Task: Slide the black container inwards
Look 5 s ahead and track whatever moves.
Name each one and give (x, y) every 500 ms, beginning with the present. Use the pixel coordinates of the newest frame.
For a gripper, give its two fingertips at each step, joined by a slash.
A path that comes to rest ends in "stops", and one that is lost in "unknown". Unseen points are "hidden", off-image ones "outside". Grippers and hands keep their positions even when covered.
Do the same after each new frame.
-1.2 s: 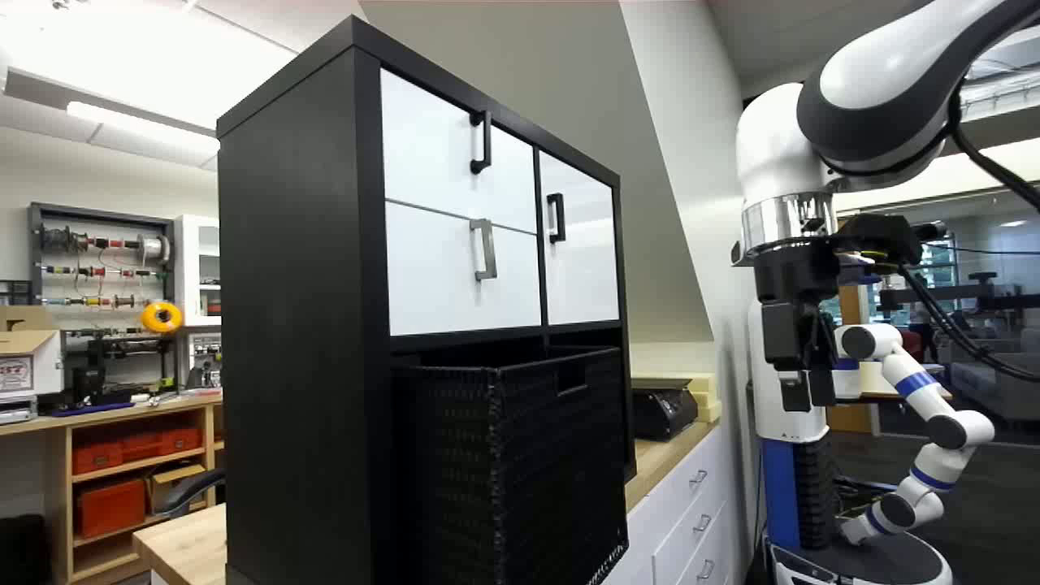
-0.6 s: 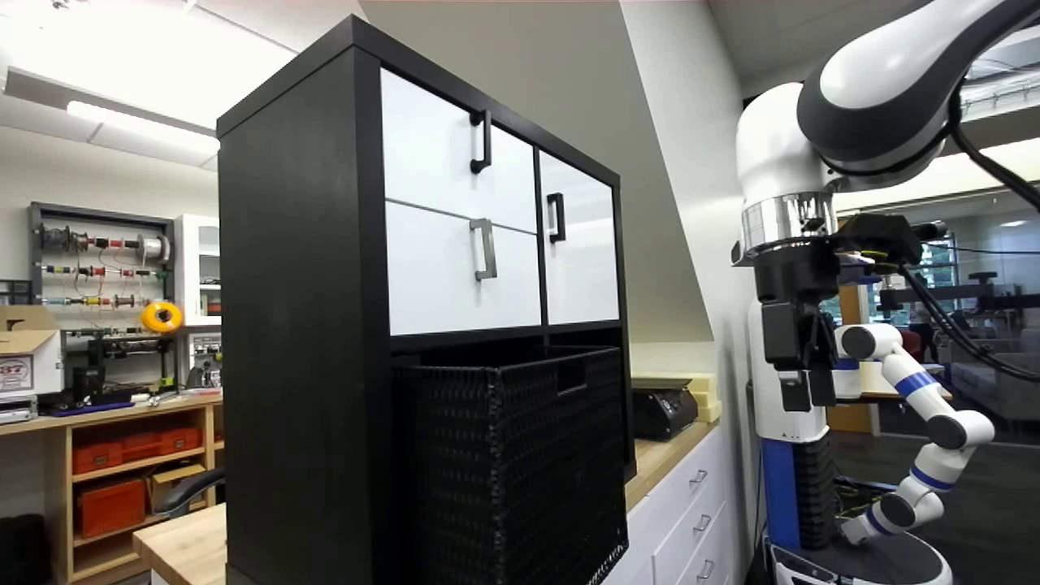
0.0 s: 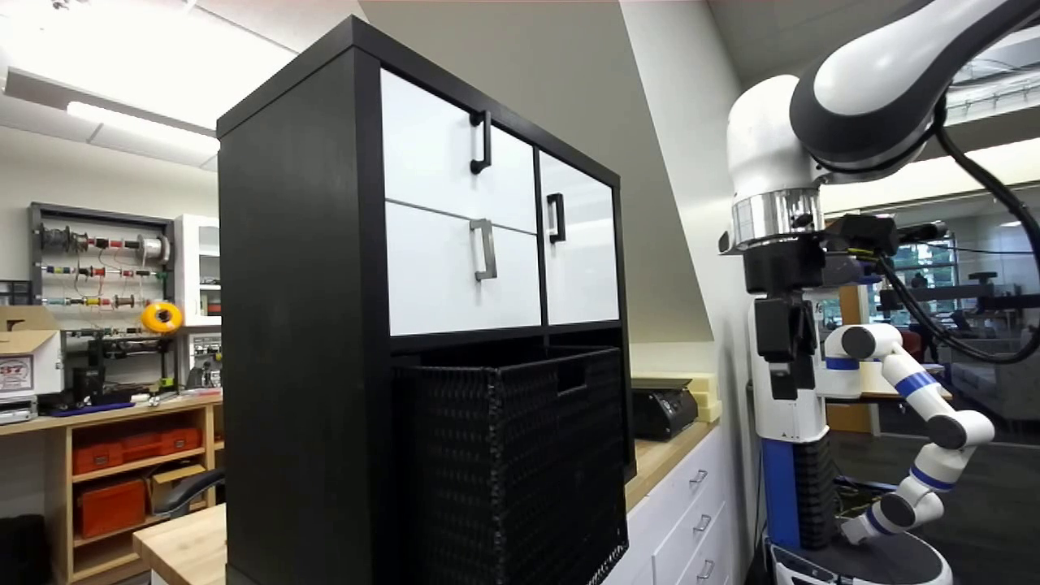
black woven container: (505, 471) (505, 471) (505, 471) (505, 471) (505, 471) (503, 471) (493, 470) (480, 469) (462, 466) stops
gripper: (802, 389)/(785, 399) (708, 354)/(705, 368) (641, 342)/(650, 359) (657, 362)/(667, 378) (667, 409)/(664, 429) (637, 441)/(623, 465) (599, 432)/(577, 453) (565, 428)/(538, 448) (537, 427)/(507, 446) (547, 435)/(517, 455) (609, 428)/(582, 447)

